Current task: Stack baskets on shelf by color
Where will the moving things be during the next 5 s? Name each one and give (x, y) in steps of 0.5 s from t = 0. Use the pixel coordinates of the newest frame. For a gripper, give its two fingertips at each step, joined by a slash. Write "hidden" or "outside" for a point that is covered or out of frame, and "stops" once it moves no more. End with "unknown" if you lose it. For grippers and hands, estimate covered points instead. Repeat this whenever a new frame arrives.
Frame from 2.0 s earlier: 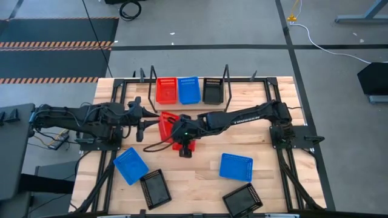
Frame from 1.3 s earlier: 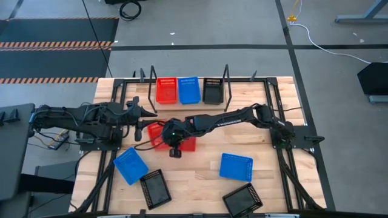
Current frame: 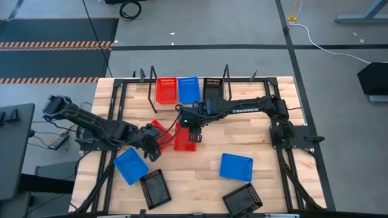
red plastic basket: (159, 136) (160, 135) (159, 136) (159, 137) (159, 132) (161, 116) (163, 102) (165, 87) stops
robot's left gripper: (160, 146)/(161, 149) (161, 145)/(164, 149) (163, 148)/(167, 153) (161, 149)/(163, 153) (165, 147)/(165, 148) (164, 131)/(164, 131) (169, 115)/(169, 115) (167, 99)/(167, 100) stops
robot's right gripper: (191, 129)/(191, 122) (194, 129)/(194, 123) (196, 126)/(196, 120) (196, 126)/(196, 120) (203, 127)/(203, 121) (212, 137)/(213, 130) (218, 148)/(219, 140) (226, 161)/(227, 153) (220, 151)/(223, 144) (224, 150)/(228, 144) (223, 149)/(227, 143)

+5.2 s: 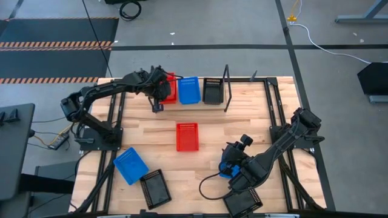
robot's left gripper: (166, 98)/(166, 99) (166, 97)/(166, 100) (166, 97)/(166, 98) (166, 97)/(167, 99) (169, 100)/(169, 103) (165, 106)/(165, 108) (167, 105)/(167, 108) (173, 97)/(172, 101) (169, 92)/(170, 99) (167, 99)/(167, 106) (164, 105)/(165, 110)

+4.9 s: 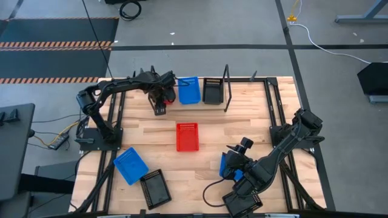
robot's left gripper: (164, 104)/(164, 109) (166, 107)/(166, 111) (164, 105)/(164, 107) (164, 104)/(164, 105) (163, 103)/(164, 106) (163, 102)/(164, 108) (163, 103)/(163, 108) (164, 102)/(164, 108) (166, 102)/(168, 109) (179, 119)/(179, 126) (182, 132)/(181, 139)
robot's right gripper: (224, 152)/(227, 146) (224, 152)/(227, 146) (224, 152)/(227, 146) (224, 152)/(227, 146) (224, 152)/(227, 146) (224, 153)/(227, 146) (224, 153)/(227, 146) (224, 153)/(227, 146) (223, 152)/(227, 146) (231, 164)/(234, 158) (231, 177)/(235, 171)

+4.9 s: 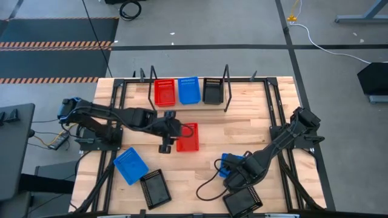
red plastic basket: (187, 137) (187, 137) (187, 137) (187, 137) (187, 137) (187, 137) (187, 137) (187, 137) (187, 137) (181, 137) (176, 137)
blue plastic basket: (236, 167) (236, 167) (236, 167) (236, 167) (238, 167) (243, 168) (246, 168) (250, 167) (235, 158) (212, 148) (197, 128)
robot's left gripper: (180, 131)/(179, 139) (186, 131)/(186, 139) (186, 122)/(186, 130) (169, 116)/(170, 124) (162, 111)/(163, 119) stops
robot's right gripper: (234, 176)/(238, 170) (220, 165)/(225, 161) (223, 167)/(228, 163) (218, 167)/(223, 163) (221, 166)/(226, 162) (225, 169)/(229, 165) (231, 174)/(236, 170) (234, 172)/(238, 169) (228, 172)/(229, 171) (212, 162)/(212, 161) (204, 145)/(204, 144)

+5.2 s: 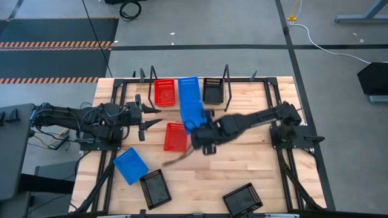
blue plastic basket: (193, 117) (189, 93) (187, 88) (189, 87) (189, 88) stops
robot's right gripper: (201, 131)/(201, 131) (195, 104)/(195, 104) (192, 94)/(192, 93) (192, 93)/(192, 92) (193, 95)/(193, 94) (193, 95)/(193, 95) (194, 96)/(194, 95) (192, 98)/(192, 96) (191, 100)/(191, 96) (192, 98)/(193, 95) (192, 101)/(192, 96)

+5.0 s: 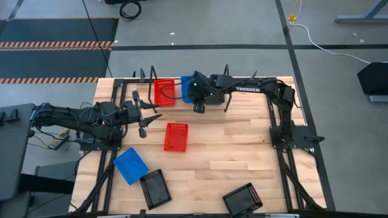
robot's left gripper: (161, 106)/(162, 114) (161, 106)/(162, 114) (161, 106)/(162, 114) (161, 106)/(162, 114) (161, 106)/(162, 114) (161, 106)/(162, 114) (161, 106)/(162, 114) (160, 106)/(161, 114) (152, 104)/(154, 112) (150, 101)/(152, 110) (149, 104)/(150, 113)
robot's right gripper: (192, 101)/(192, 96) (192, 103)/(192, 98) (190, 103)/(190, 98) (187, 102)/(187, 101) (186, 105)/(186, 104) (186, 106)/(186, 104) (184, 105)/(184, 101) (189, 122)/(190, 118) (209, 147)/(210, 143) (221, 177)/(224, 174) (229, 198)/(234, 196)

